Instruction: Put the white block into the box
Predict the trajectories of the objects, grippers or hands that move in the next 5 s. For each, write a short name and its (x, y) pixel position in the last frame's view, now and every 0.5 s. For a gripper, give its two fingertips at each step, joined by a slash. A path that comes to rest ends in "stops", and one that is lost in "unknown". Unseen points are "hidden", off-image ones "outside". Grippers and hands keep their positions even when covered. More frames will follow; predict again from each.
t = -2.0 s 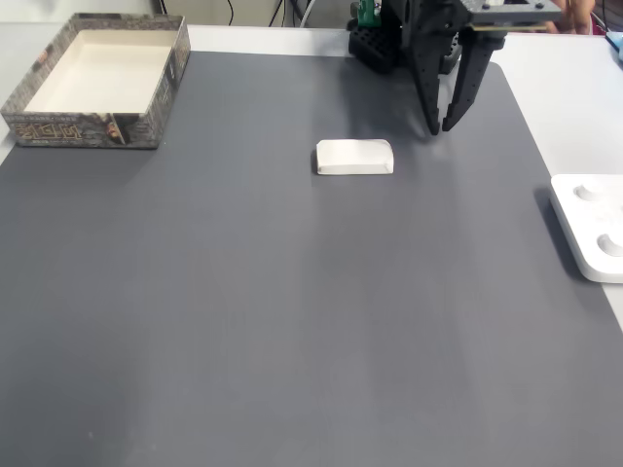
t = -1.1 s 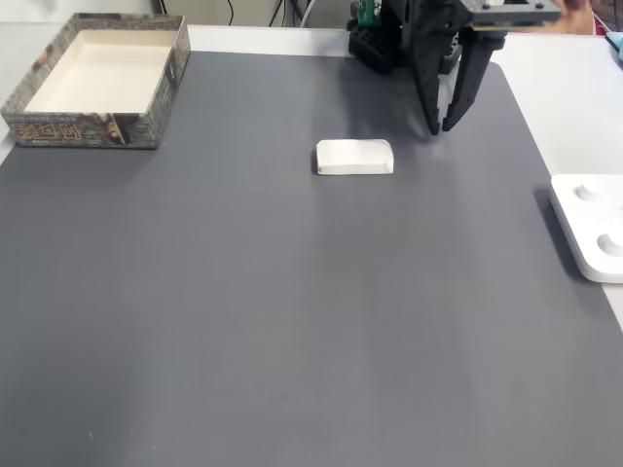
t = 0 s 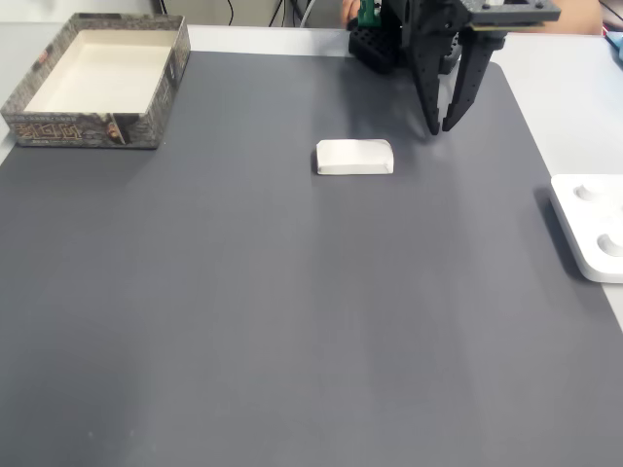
black robot gripper: (434, 134)/(446, 130) (431, 134)/(442, 130) (403, 127)/(414, 124) (375, 120)/(386, 117) (353, 116)/(364, 114) (355, 127)/(364, 124) (357, 134)/(362, 123) (357, 137)/(362, 116) (355, 142)/(362, 109) (350, 168)/(358, 125) (350, 174)/(357, 130)

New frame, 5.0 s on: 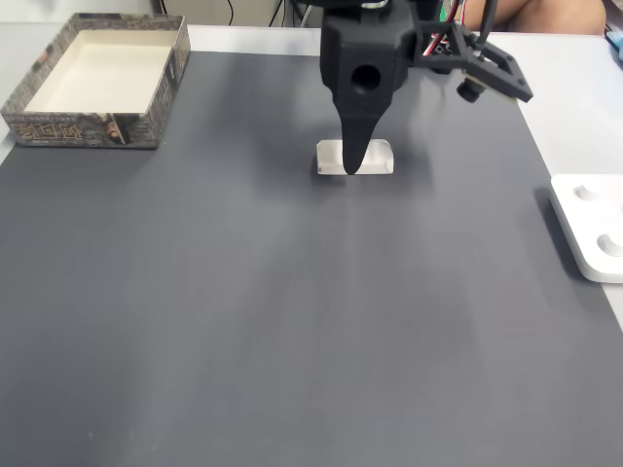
white block: (354, 157) (354, 157) (355, 156) (356, 155) (356, 155) (341, 144) (282, 98) (185, 40) (104, 17) (102, 59) (102, 81)
black robot gripper: (350, 174)/(357, 130) (346, 179)/(353, 135) (342, 179)/(351, 137) (342, 174)/(350, 138) (340, 171)/(348, 140) (323, 156)/(335, 130) (256, 102)/(287, 86) (156, 35)/(207, 34) (82, 9)/(135, 19) (84, 49)/(128, 60) (84, 71)/(130, 77)

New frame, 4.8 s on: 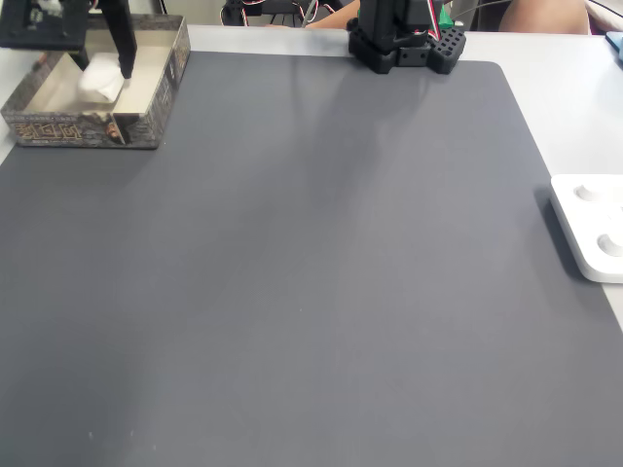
black robot gripper: (84, 70)/(127, 78) (84, 72)/(134, 76) (69, 33)/(134, 43) (56, 2)/(134, 18) outside outside (449, 66)/(460, 62) (443, 99)/(455, 95) (436, 127)/(448, 123) (429, 134)/(439, 130) (425, 134)/(437, 130)

